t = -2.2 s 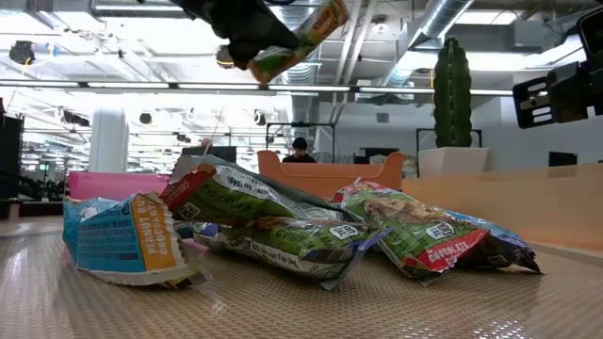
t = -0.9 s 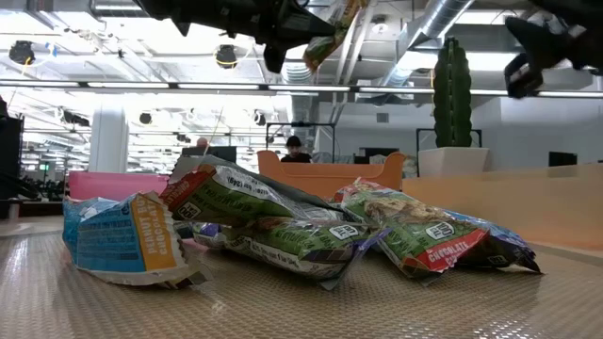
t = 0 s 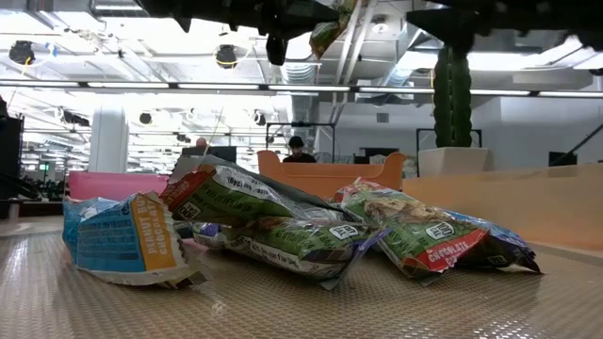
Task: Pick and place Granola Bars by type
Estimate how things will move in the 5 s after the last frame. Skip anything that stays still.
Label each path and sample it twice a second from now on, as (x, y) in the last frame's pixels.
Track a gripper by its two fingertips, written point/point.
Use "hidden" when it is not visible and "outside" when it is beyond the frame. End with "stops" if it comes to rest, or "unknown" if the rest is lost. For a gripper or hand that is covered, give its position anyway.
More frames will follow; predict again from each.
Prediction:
green and orange granola bar: (334, 17) (334, 16) (334, 15) (334, 15) (361, 40) (395, 71) (449, 102) (470, 119) (474, 156) hidden hidden
robot's left gripper: (338, 18)/(338, 18) (338, 15)/(338, 15) (338, 14)/(338, 14) (338, 13)/(338, 13) (337, 23)/(339, 5) (329, 53)/(332, 36) (326, 62)/(329, 46) (323, 69)/(326, 53) stops
robot's right gripper: (411, 7)/(408, 27) (355, 8)/(357, 29) outside/(345, 18) (344, 7)/(344, 12) (343, 21)/(344, 25) (369, 68)/(370, 72) (439, 102)/(438, 103) (461, 117)/(460, 118) (472, 164)/(470, 164) (481, 203)/(478, 202) (476, 203)/(471, 199)

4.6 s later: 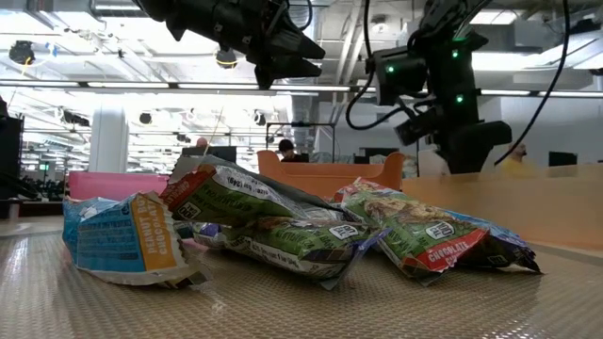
robot's left gripper: (321, 73)/(324, 57) (321, 73)/(324, 57) (322, 68)/(321, 50) (296, 95)/(289, 75) (197, 135)/(171, 112) (39, 133)/outside outside outside outside outside outside
robot's right gripper: (477, 204)/(474, 202) (476, 202)/(470, 199) (450, 136)/(447, 137) (432, 26)/(428, 33) (435, 67)/(433, 74) (425, 70)/(423, 79) (421, 70)/(419, 78) stops

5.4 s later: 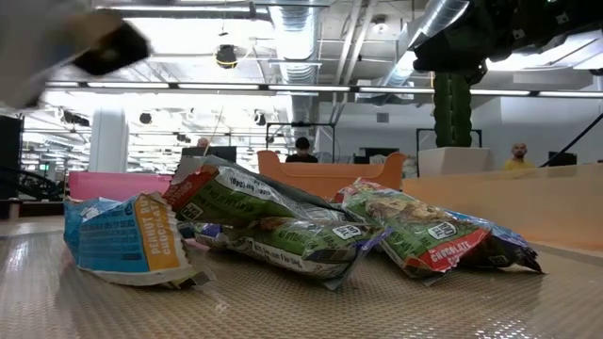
green and white granola bar: (38, 49) hidden hidden hidden (350, 7) (350, 11) (356, 24) (397, 58) (455, 97) (505, 128) (529, 155)
robot's left gripper: (34, 101)/(10, 91) outside outside outside (362, 7)/(364, 1) (360, 13)/(362, 7) (359, 17)/(364, 2) (340, 64)/(349, 45) (331, 79)/(339, 62) (326, 86)/(334, 70) (324, 87)/(332, 72)
robot's right gripper: (421, 69)/(419, 77) (416, 61)/(415, 70) (406, 19)/(404, 29) (372, 8)/(373, 25) outside/(363, 2) outside (361, 4)/(361, 5) (384, 63)/(385, 63) (451, 99)/(451, 100) (504, 153)/(504, 153) (546, 189)/(546, 190)

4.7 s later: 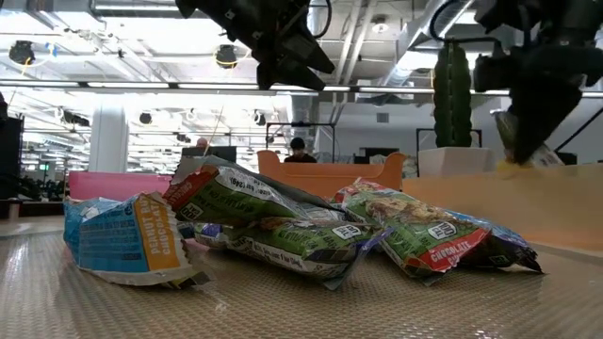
green and white granola bar: (526, 143) (532, 165) hidden hidden hidden hidden hidden hidden hidden hidden hidden
blue peanut butter chocolate bar: (130, 240) (130, 240) (130, 240) (130, 240) (130, 240) (130, 240) (130, 240) (131, 240) (131, 230) (138, 164) (192, 65)
robot's left gripper: (324, 87)/(332, 72) (324, 87)/(332, 72) (324, 87)/(332, 72) (318, 94)/(325, 79) (320, 85)/(321, 67) (255, 78)/(217, 59) (160, 174)/(69, 171) (156, 226)/(67, 239) (111, 234)/(75, 237) (57, 213)/(56, 213) (177, 84)/(177, 84)
robot's right gripper: (530, 172)/(530, 173) (558, 200)/(557, 200) (556, 201)/(552, 203) (546, 192)/(539, 196) (492, 115)/(486, 120) (502, 76)/(492, 83) (493, 59)/(484, 68) (491, 54)/(482, 64) (491, 54)/(482, 64) (489, 50)/(480, 60) (482, 47)/(474, 57)

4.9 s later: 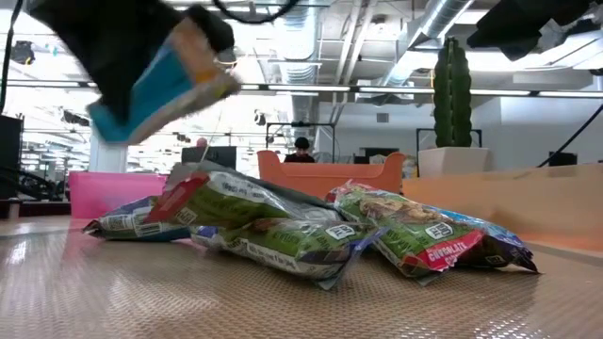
blue peanut butter chocolate bar: (160, 87) (279, 7) (318, 2) (323, 1) (328, 1) (341, 5) (349, 7) (367, 16) (415, 40) (462, 65) (513, 99)
robot's left gripper: (132, 121)/(132, 121) (289, 1)/(289, 1) outside outside outside outside (354, 0)/(354, 0) (351, 9)/(353, 2) (330, 58)/(339, 34) (308, 88)/(316, 70) (306, 90)/(314, 73)
robot's right gripper: (486, 44)/(477, 55) (438, 37)/(434, 44) (377, 23)/(378, 28) (366, 6)/(372, 19) outside outside outside outside (335, 4)/(336, 6) (420, 73)/(420, 74) (509, 138)/(507, 139)

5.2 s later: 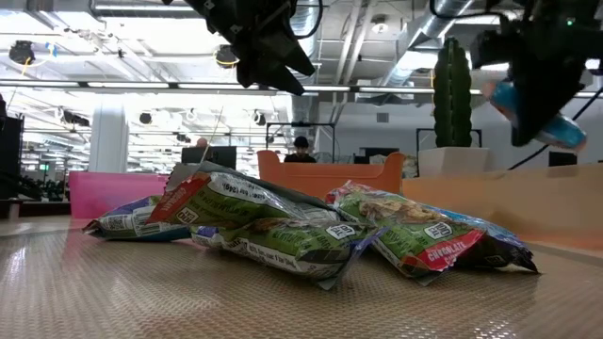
blue peanut butter chocolate bar: (534, 116) (539, 141) (528, 175) hidden hidden hidden hidden hidden hidden hidden hidden
robot's left gripper: (303, 93)/(312, 75) (303, 92)/(312, 73) (303, 90)/(311, 71) (303, 89)/(311, 71) (303, 89)/(312, 71) (304, 89)/(313, 71) (304, 88)/(315, 72) (304, 89)/(314, 72) (298, 94)/(308, 77) (247, 134)/(246, 117) (211, 193)/(197, 191)
robot's right gripper: (531, 155)/(528, 155) (542, 182)/(539, 182) (552, 214)/(548, 213) (557, 215)/(545, 211) (522, 140)/(506, 145) (569, 40)/(529, 60) (578, 35)/(535, 54) (535, 77)/(506, 87) (516, 105)/(495, 111) (508, 107)/(489, 116) (507, 111)/(489, 119)

